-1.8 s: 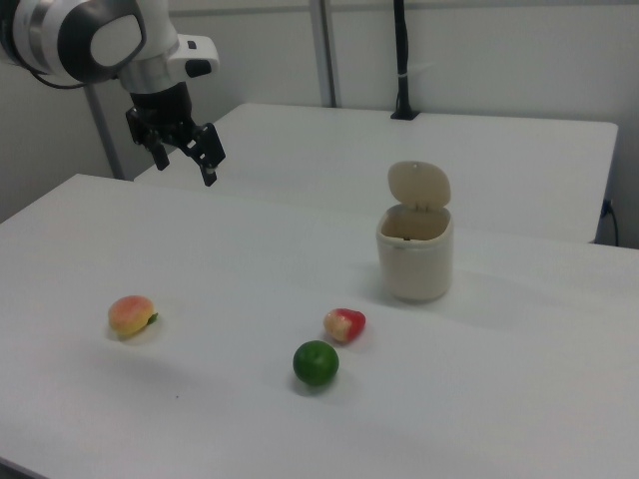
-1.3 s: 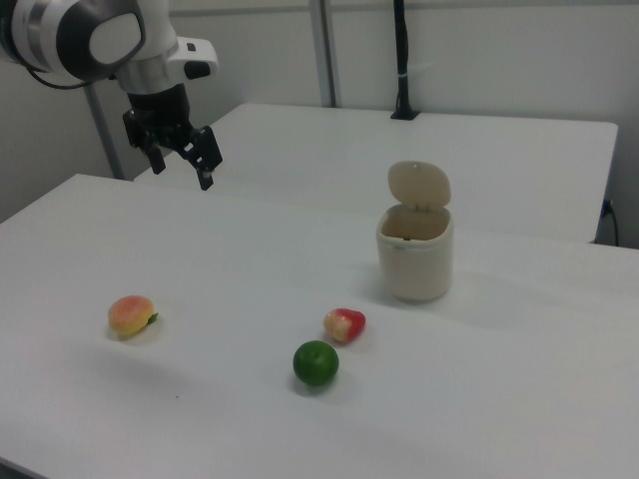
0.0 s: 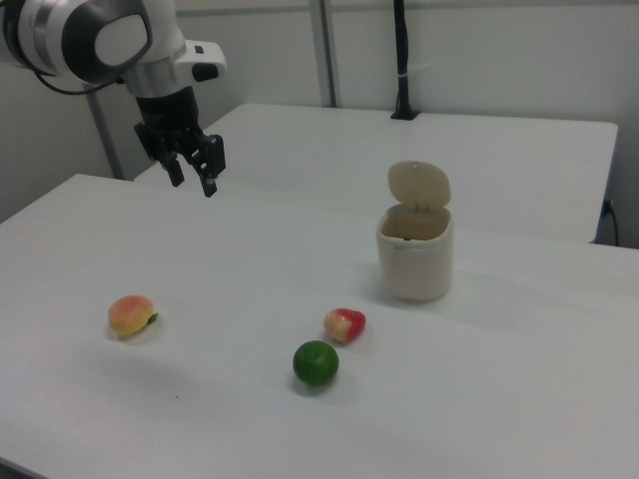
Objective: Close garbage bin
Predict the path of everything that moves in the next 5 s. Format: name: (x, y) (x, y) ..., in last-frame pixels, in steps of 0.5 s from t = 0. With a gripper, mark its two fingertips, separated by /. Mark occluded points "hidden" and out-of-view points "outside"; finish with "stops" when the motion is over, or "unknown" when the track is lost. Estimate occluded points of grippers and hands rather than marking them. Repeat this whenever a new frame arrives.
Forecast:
small cream garbage bin with hinged lid: (415, 235) (415, 235) (415, 235) (415, 235) (415, 235) (415, 235) (415, 235) (415, 235) (415, 239) (415, 246) (415, 251)
gripper: (213, 194)/(183, 185) (205, 194)/(199, 192) (210, 186)/(208, 185) (262, 159)/(260, 158) (331, 136)/(329, 136) (376, 131)/(375, 130) (396, 133)/(395, 133) (410, 152)/(409, 152) (418, 161)/(417, 160) (423, 184)/(422, 183) (413, 213)/(412, 213)

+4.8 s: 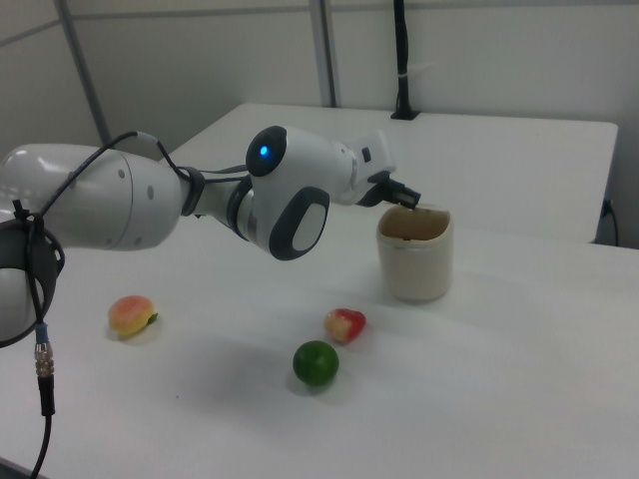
gripper: (416, 199)/(416, 199) (412, 226)/(411, 225) (412, 230)/(411, 230) (412, 230)/(411, 230) (412, 231)/(411, 230) (412, 231)/(411, 230) (412, 231)/(411, 231) (420, 232)/(419, 232) (423, 223)/(422, 223) (389, 218)/(381, 215) (335, 218)/(295, 200)

